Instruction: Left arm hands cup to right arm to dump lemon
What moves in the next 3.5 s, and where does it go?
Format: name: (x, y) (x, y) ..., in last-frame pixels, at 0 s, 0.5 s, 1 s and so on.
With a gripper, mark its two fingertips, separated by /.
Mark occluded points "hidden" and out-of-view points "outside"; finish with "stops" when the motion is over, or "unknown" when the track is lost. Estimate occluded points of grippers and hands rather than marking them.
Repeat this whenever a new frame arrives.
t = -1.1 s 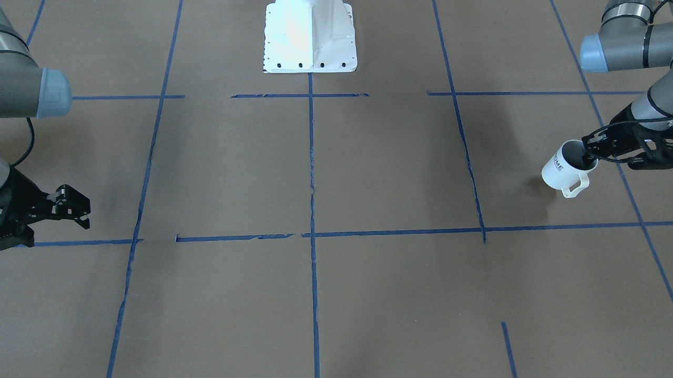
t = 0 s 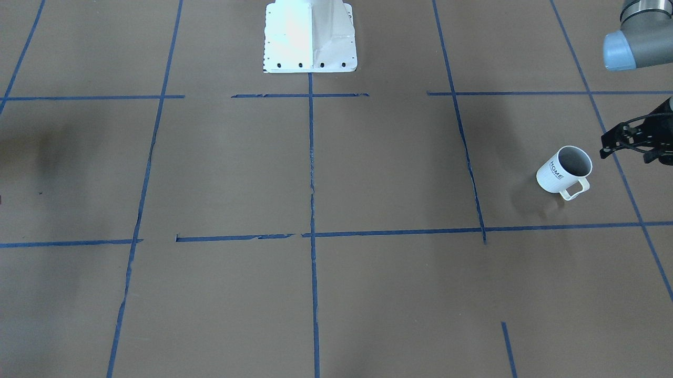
robot's left gripper: (642, 160)/(601, 156) outside/(671, 134) outside outside stops
robot's right gripper: (2, 202)/outside outside outside outside stops

